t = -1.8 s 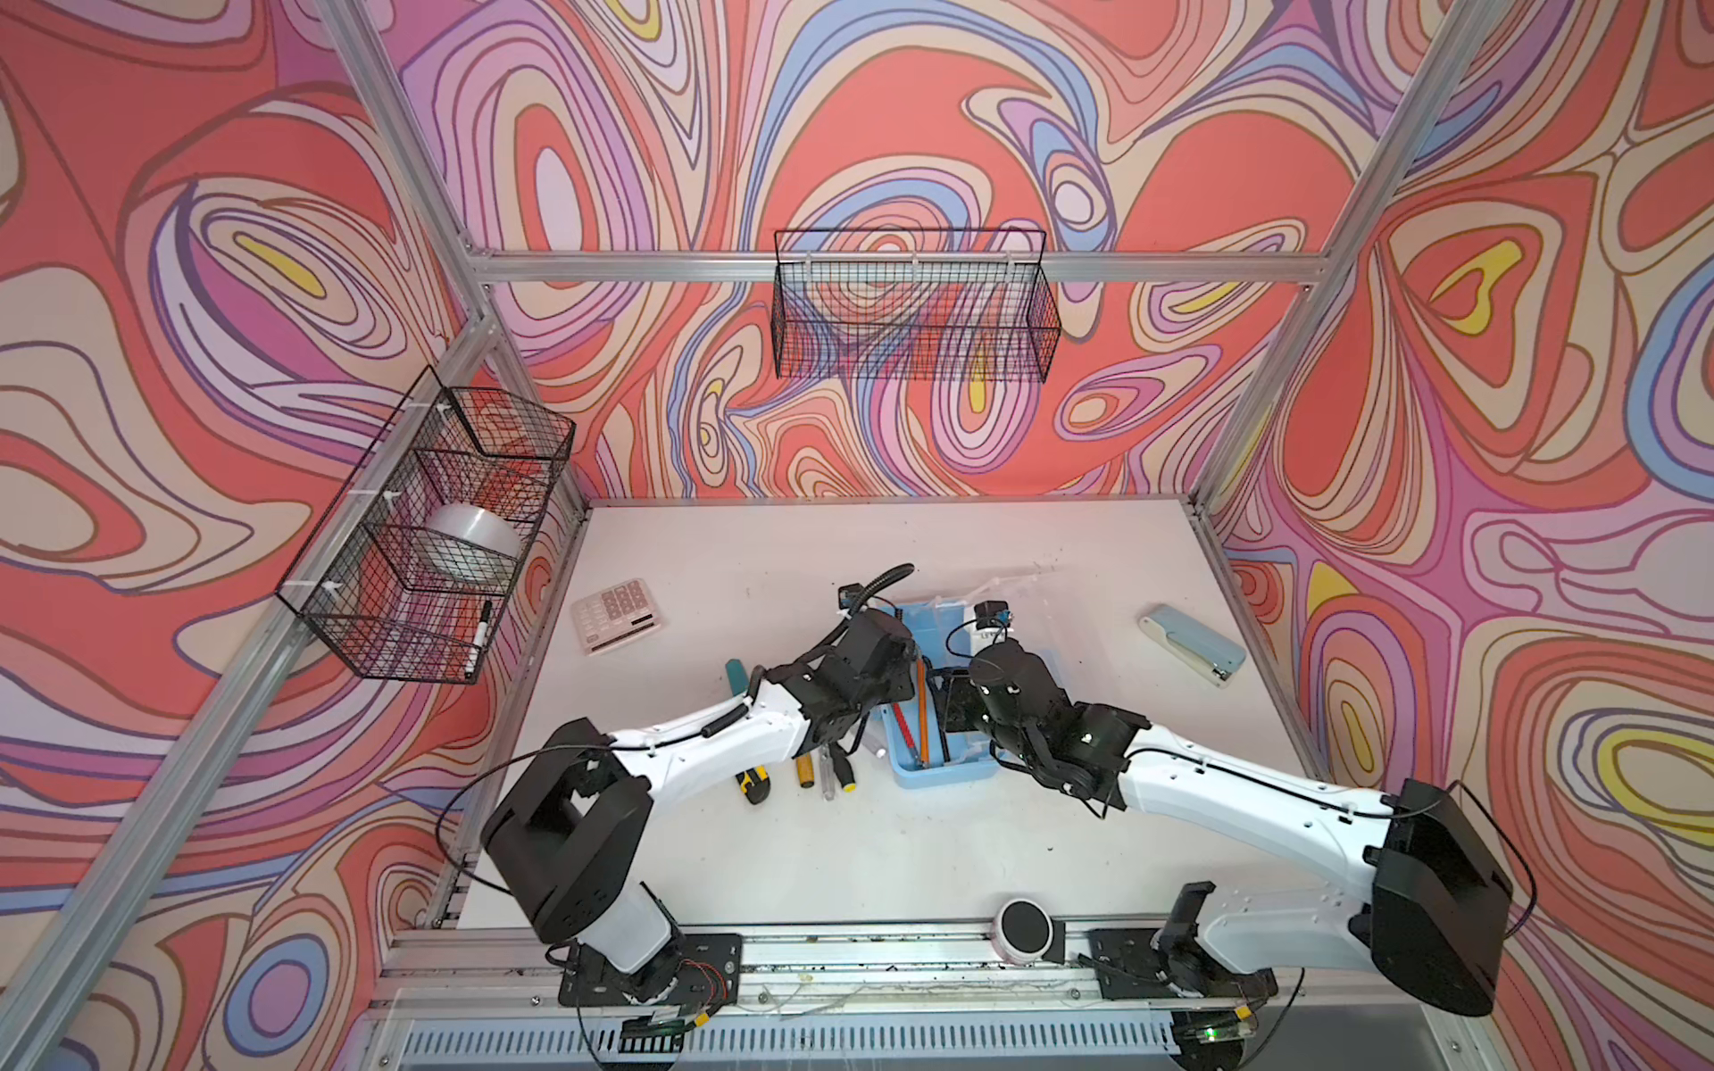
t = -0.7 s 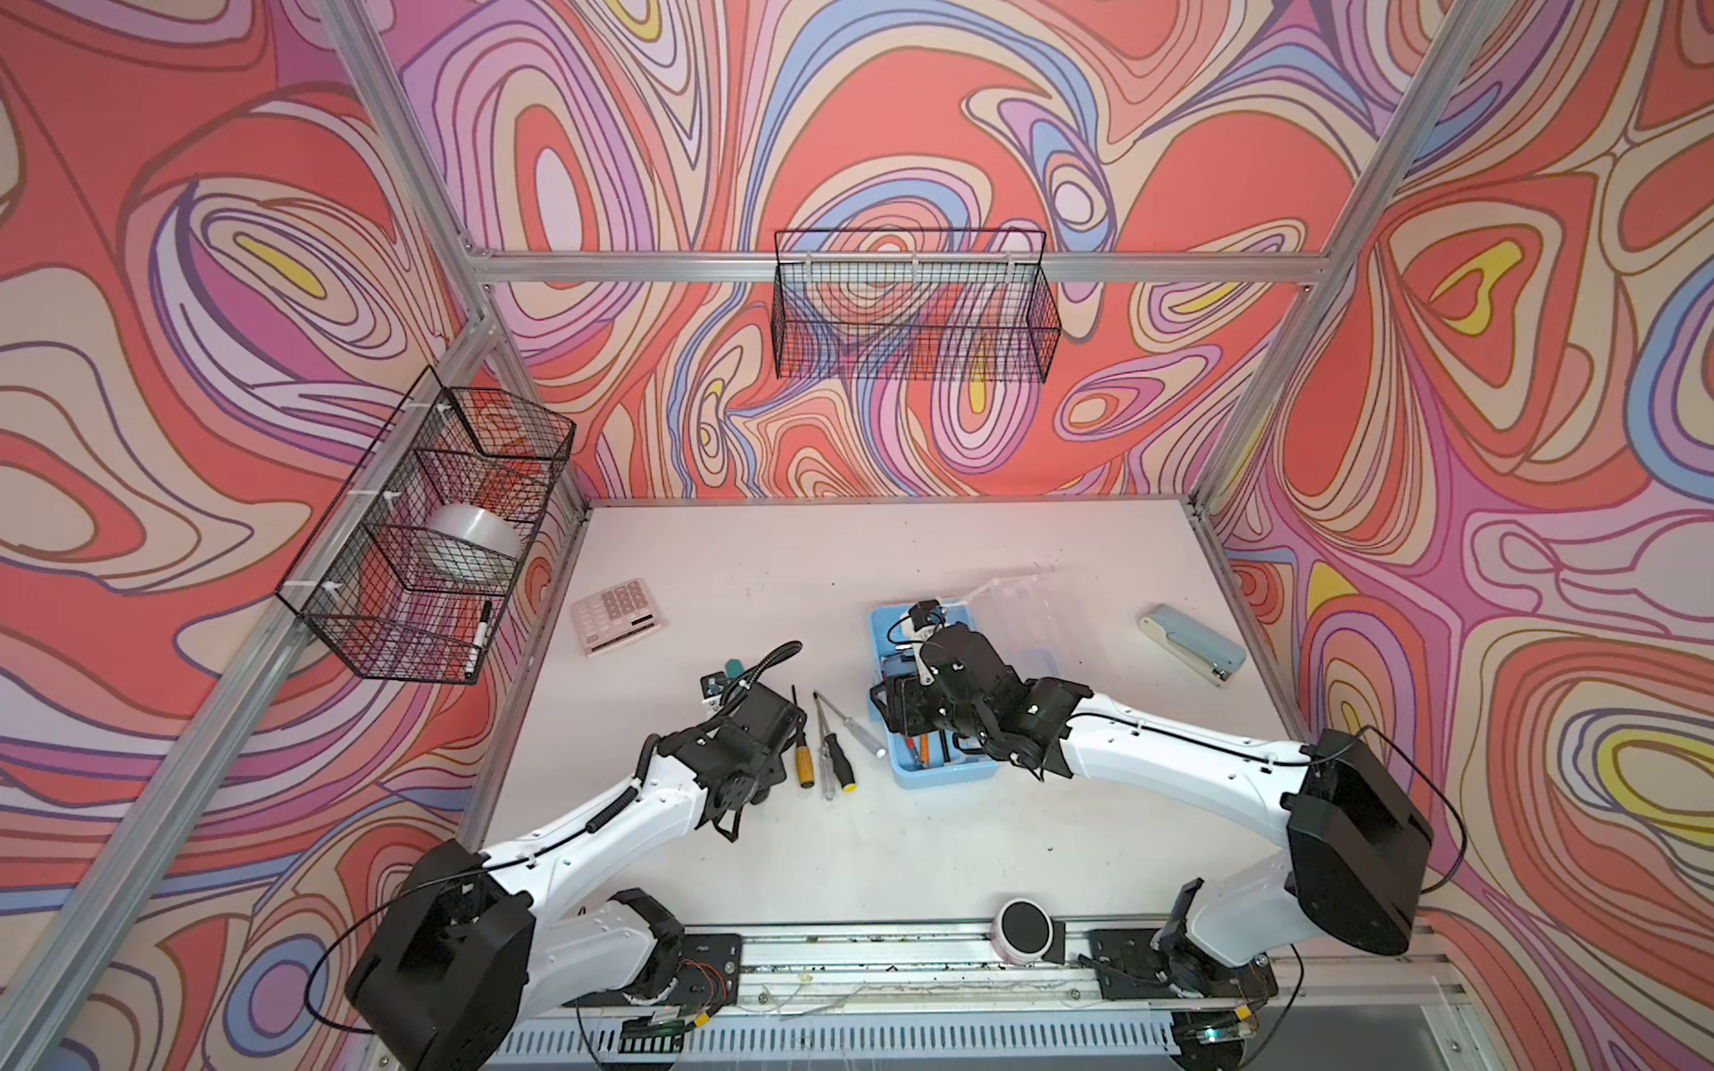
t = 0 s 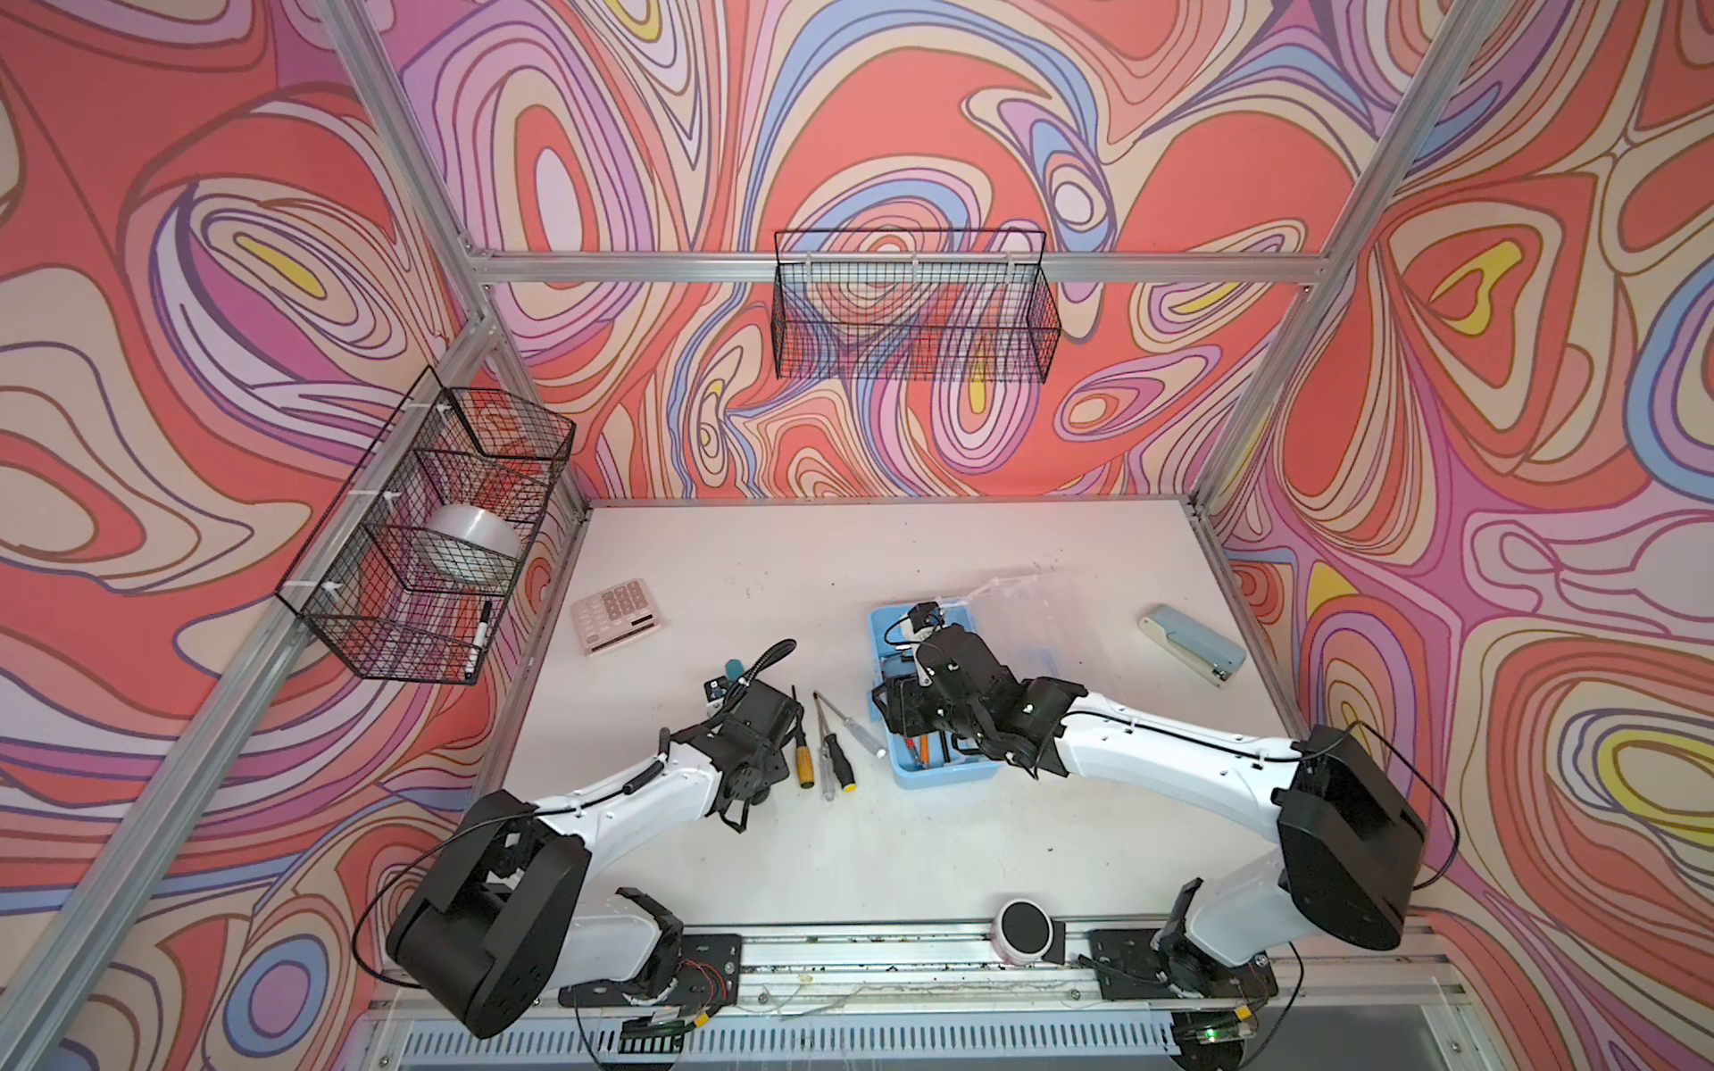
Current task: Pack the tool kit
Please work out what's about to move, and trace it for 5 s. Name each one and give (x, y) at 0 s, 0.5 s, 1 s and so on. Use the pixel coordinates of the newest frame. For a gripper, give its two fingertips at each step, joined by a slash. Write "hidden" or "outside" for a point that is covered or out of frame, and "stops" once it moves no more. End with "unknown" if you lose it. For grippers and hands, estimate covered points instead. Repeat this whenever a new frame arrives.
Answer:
yellow and black utility knife: hidden hidden hidden hidden hidden (904, 662) (969, 664) (983, 670) (989, 674) stops
robot's left gripper: (735, 769)/(766, 757) (744, 762)/(765, 753) (747, 764)/(768, 755) (747, 749)/(768, 740) (791, 706)/(810, 697) (911, 665)/(931, 659) (966, 669)/(985, 664) (978, 675)/(996, 670) (984, 681)/(1005, 676) (984, 682)/(1007, 676) (949, 664)/(975, 660)
robot's right gripper: (874, 695)/(908, 688) (874, 695)/(908, 689) (874, 696)/(908, 690) (873, 694)/(907, 689) (897, 666)/(931, 664) (968, 628)/(1002, 633) (981, 637)/(1016, 642) stops

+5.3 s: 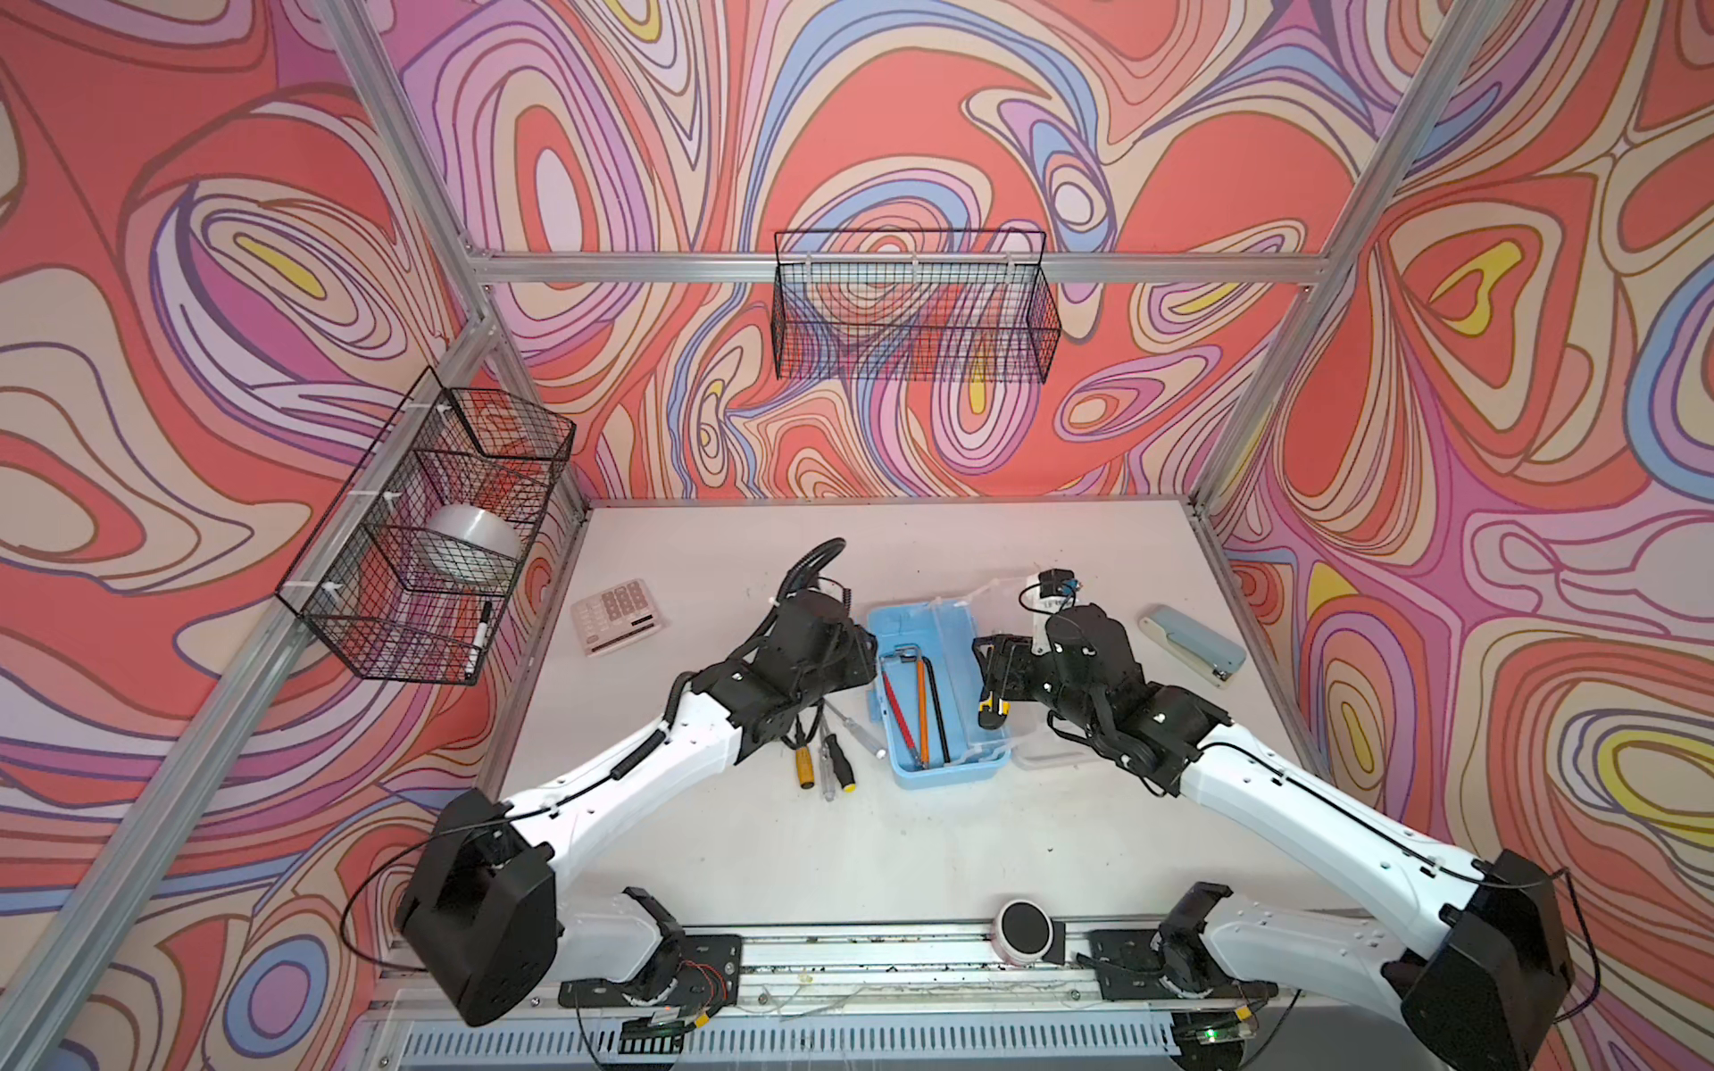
teal utility knife: hidden (753, 699) (753, 699) (753, 699) (753, 699) (754, 699) (758, 697) (763, 696) (789, 682) (814, 669) (892, 648)
robot's left gripper: (845, 650)/(873, 642) (733, 706)/(763, 692) (734, 718)/(767, 704) (742, 711)/(776, 699) (749, 717)/(774, 708) (759, 704)/(773, 699) (752, 705)/(775, 698) (753, 695)/(770, 690) (757, 694)/(771, 690) (773, 667)/(787, 661) (887, 656)/(902, 652)
robot's right gripper: (974, 643)/(1011, 645) (942, 662)/(975, 661) (901, 683)/(935, 679) (899, 679)/(933, 675) (901, 677)/(935, 673) (902, 676)/(935, 673) (902, 676)/(936, 673) (904, 675)/(938, 672) (905, 674)/(939, 671) (907, 669)/(942, 667) (978, 626)/(1014, 628)

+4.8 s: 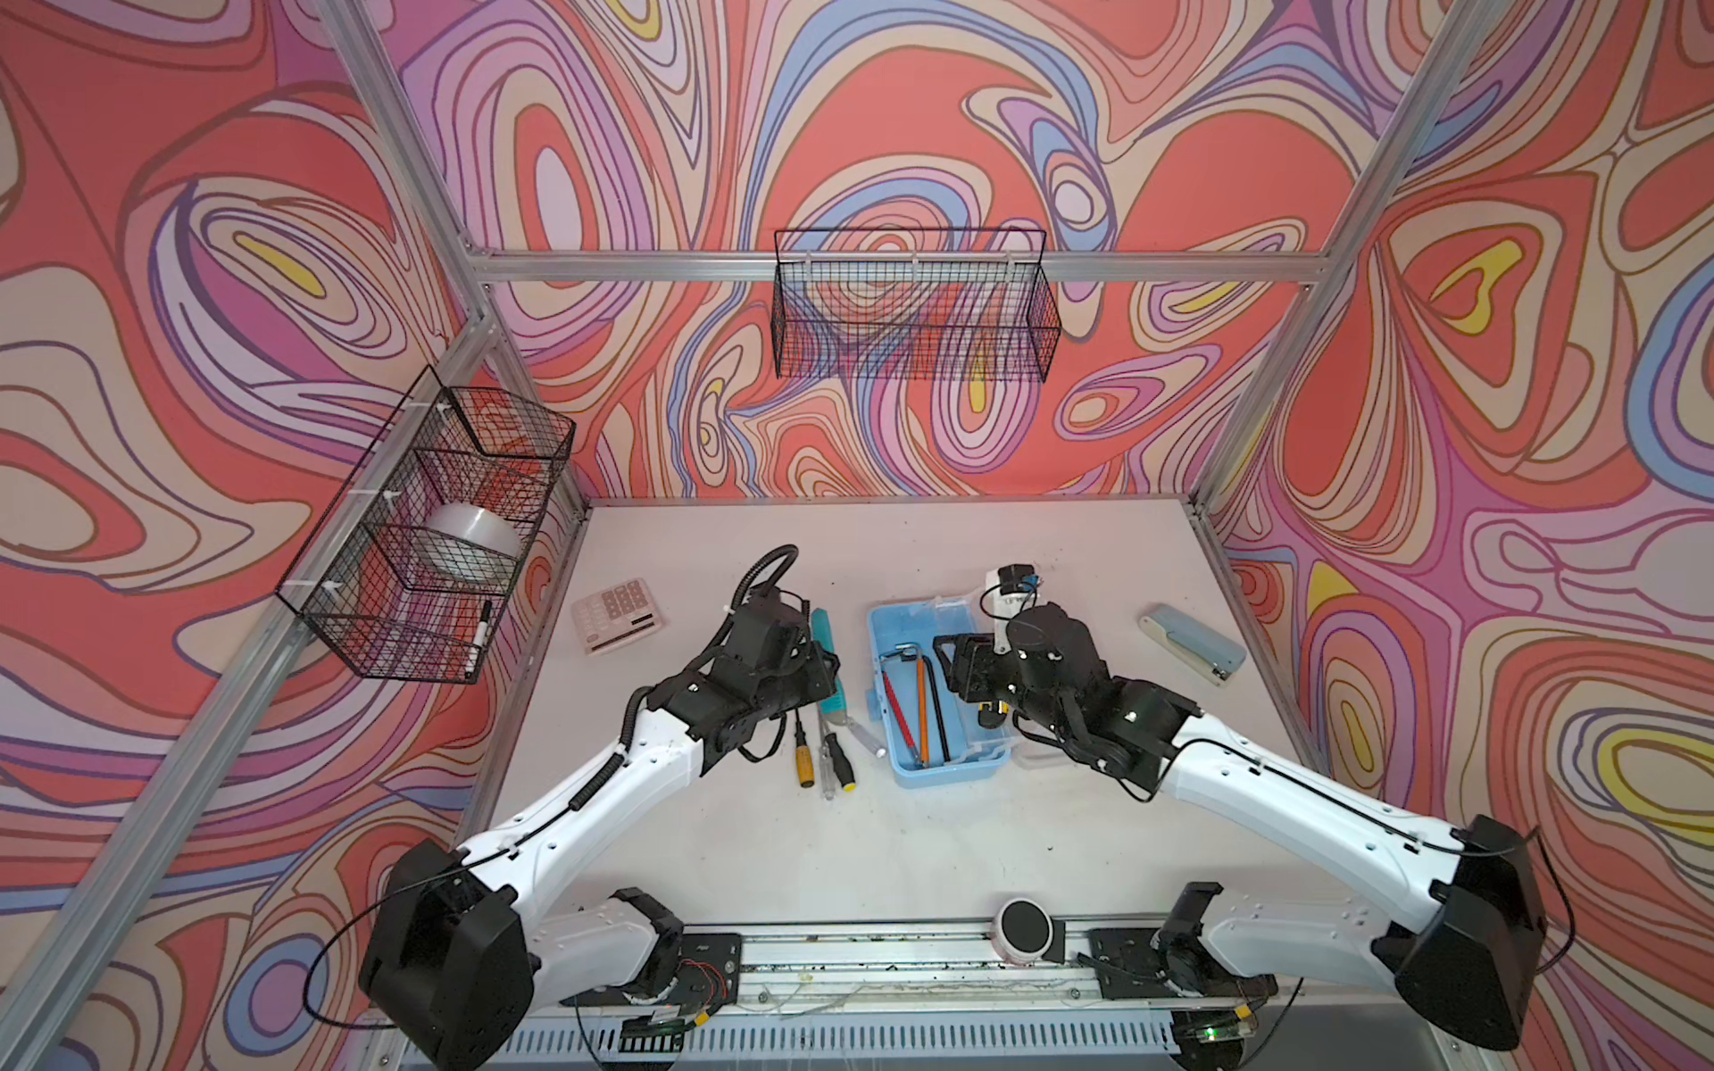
teal utility knife: (828, 661) (928, 649) (964, 655) (972, 663) (975, 667) hidden (975, 667) stops
robot's left gripper: (820, 667)/(834, 662) (938, 656)/(952, 653) (958, 657)/(972, 654) (964, 660)/(984, 657) (962, 655)/(985, 652) (841, 672)/(863, 667) (769, 732)/(789, 725) (785, 745)/(803, 738) stops
robot's right gripper: (937, 641)/(972, 641) (994, 633)/(1031, 636) (998, 637)/(1036, 640) (997, 641)/(1035, 644) (994, 642)/(1031, 645) (933, 658)/(966, 655) (848, 707)/(873, 698) (838, 745)/(860, 736) (835, 763)/(859, 752) stops

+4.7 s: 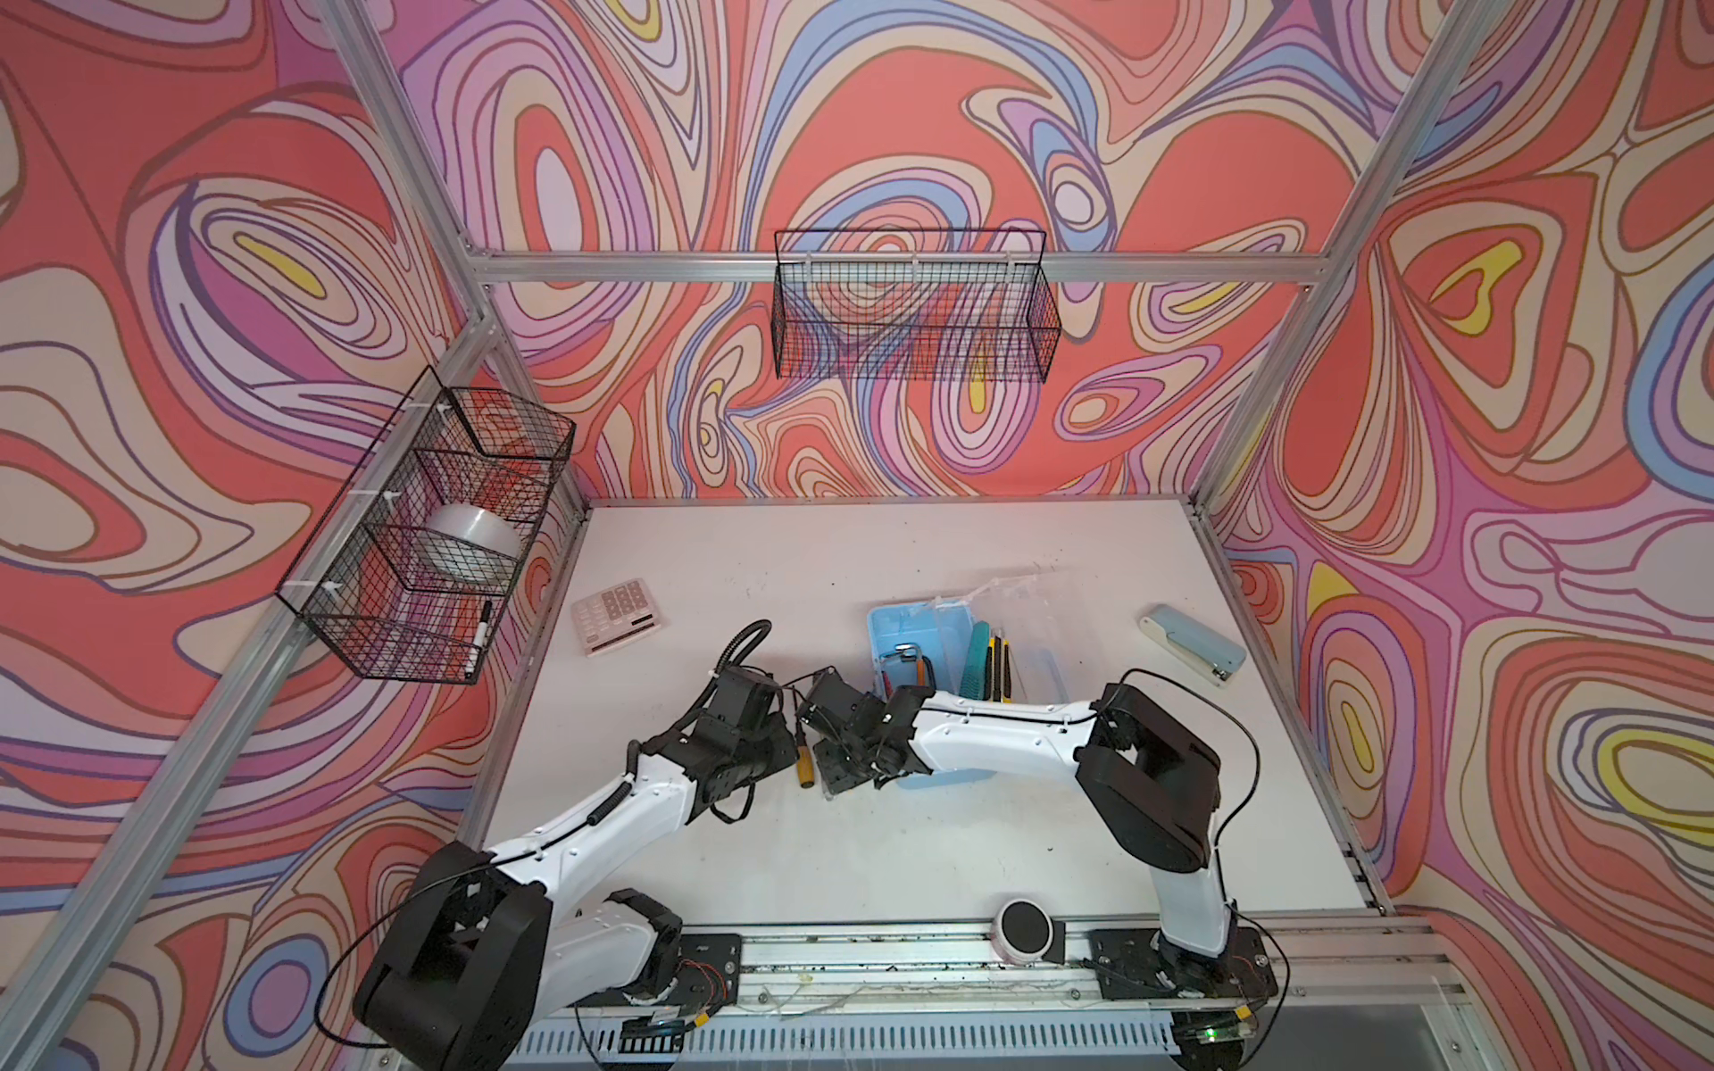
robot's right gripper: (831, 767)/(850, 759) (834, 769)/(852, 761) (837, 768)/(849, 762) (841, 760)/(853, 754) (857, 724)/(870, 720) (951, 661)/(965, 658) (1045, 674)/(1060, 672) (1040, 682)/(1055, 680) (1037, 684)/(1055, 682) (1032, 676)/(1058, 673) (941, 650)/(966, 644)

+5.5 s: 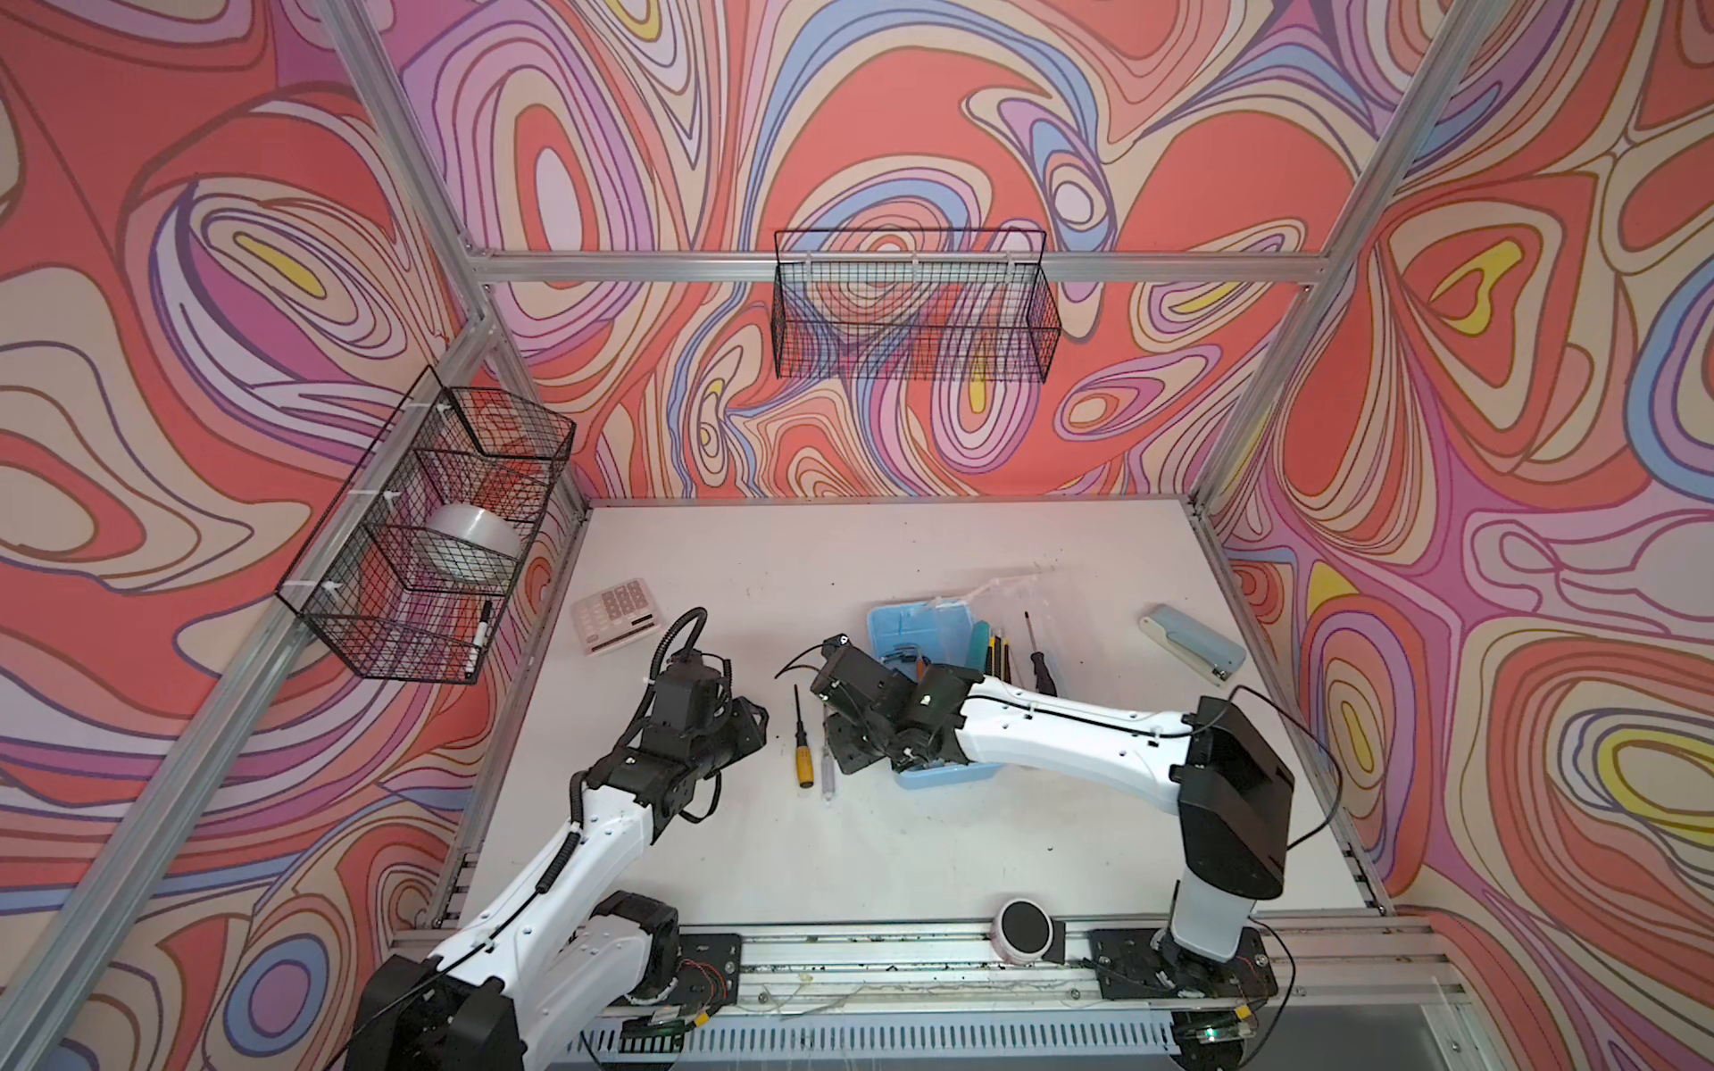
clear-handled screwdriver: (825, 752) hidden hidden hidden hidden hidden (868, 669) hidden hidden hidden hidden
robot's left gripper: (746, 724)/(764, 715) (754, 736)/(770, 727) (757, 738)/(773, 729) (758, 739)/(774, 730) (760, 741)/(776, 732) (761, 740)/(777, 731) (761, 739)/(777, 730) (785, 723)/(802, 716) stops
robot's right gripper: (836, 740)/(859, 729) (821, 763)/(842, 753) (821, 772)/(840, 763) (828, 770)/(841, 764) (835, 767)/(841, 764) (829, 777)/(835, 774) (849, 731)/(856, 728) (1022, 654)/(1029, 653) (1060, 669)/(1067, 668) stops

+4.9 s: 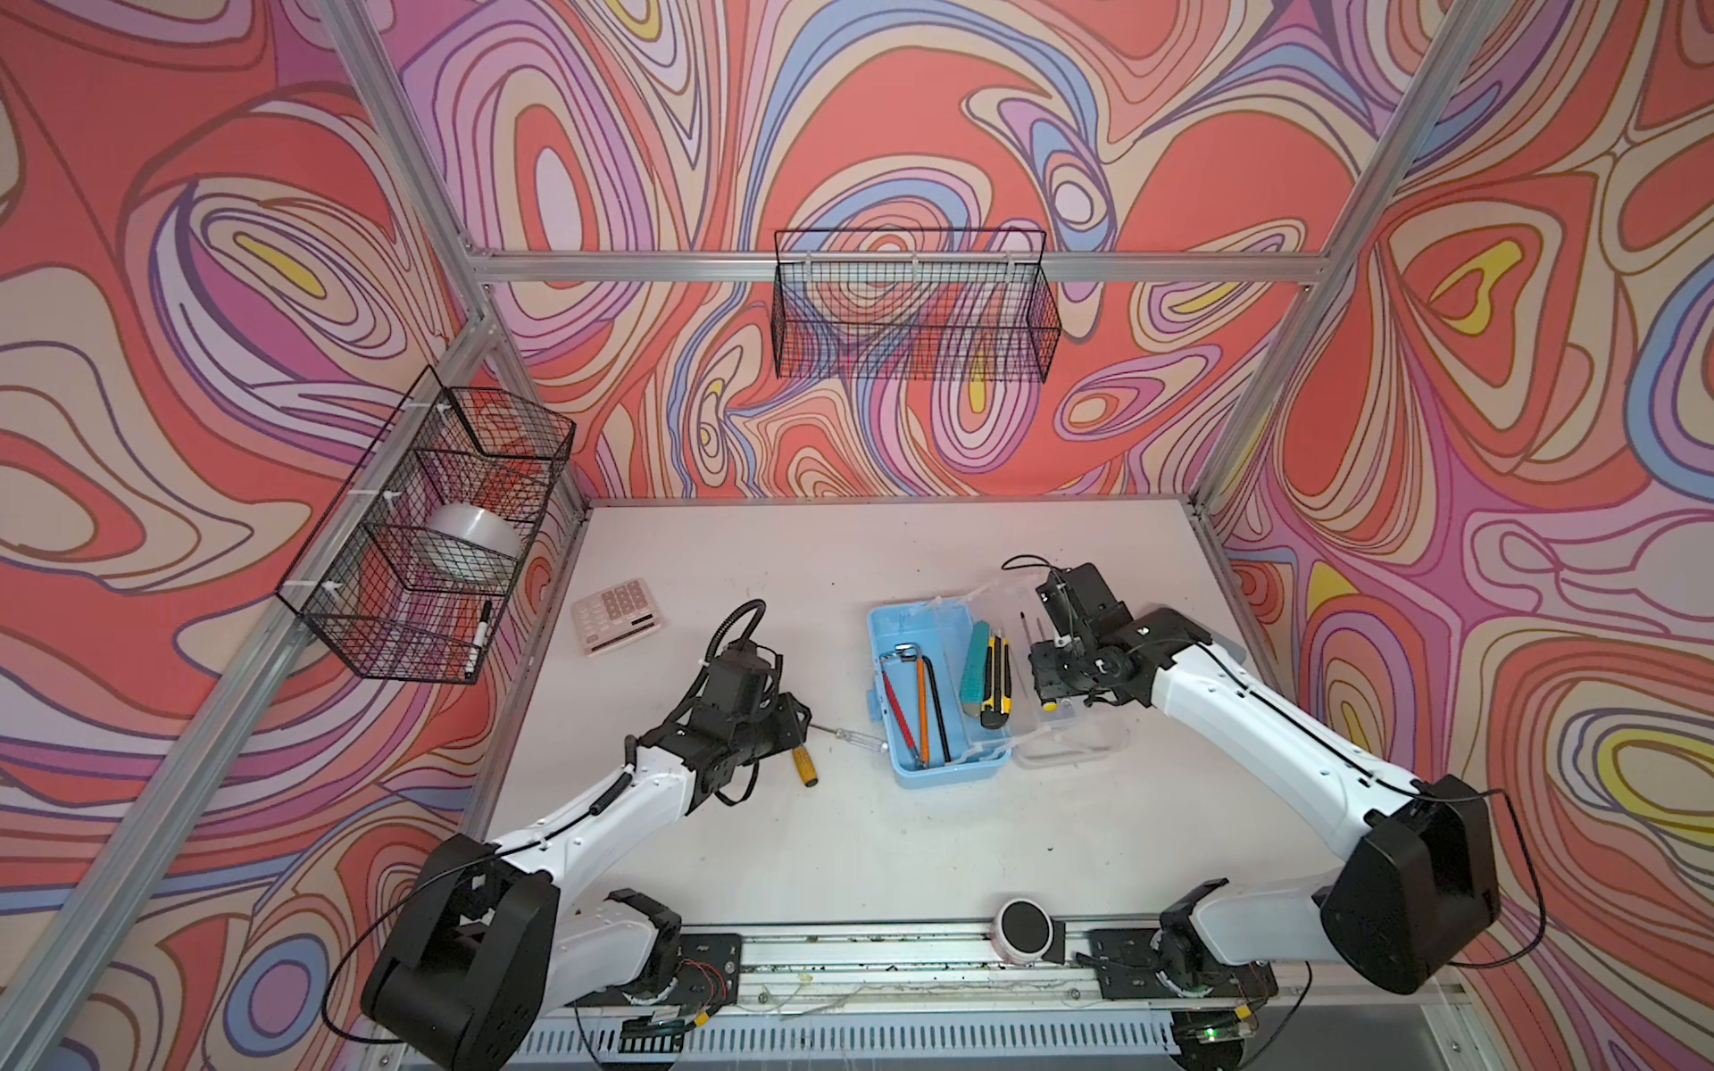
robot's left gripper: (791, 720)/(808, 714) (787, 720)/(804, 714) (753, 720)/(769, 711) (751, 738)/(764, 727) (753, 741)/(767, 730) (753, 741)/(766, 730) (752, 742)/(766, 731) (750, 738)/(764, 728) (749, 738)/(762, 727) (792, 725)/(807, 717) (811, 715)/(827, 708)
robot's right gripper: (1049, 671)/(1067, 669) (1024, 648)/(1040, 646) (866, 696)/(885, 686) (794, 757)/(819, 741) (795, 765)/(816, 752) (798, 771)/(815, 760) (801, 767)/(810, 761) (803, 765)/(812, 760) (853, 691)/(863, 686) (1034, 643)/(1046, 642) (1078, 661)/(1090, 660)

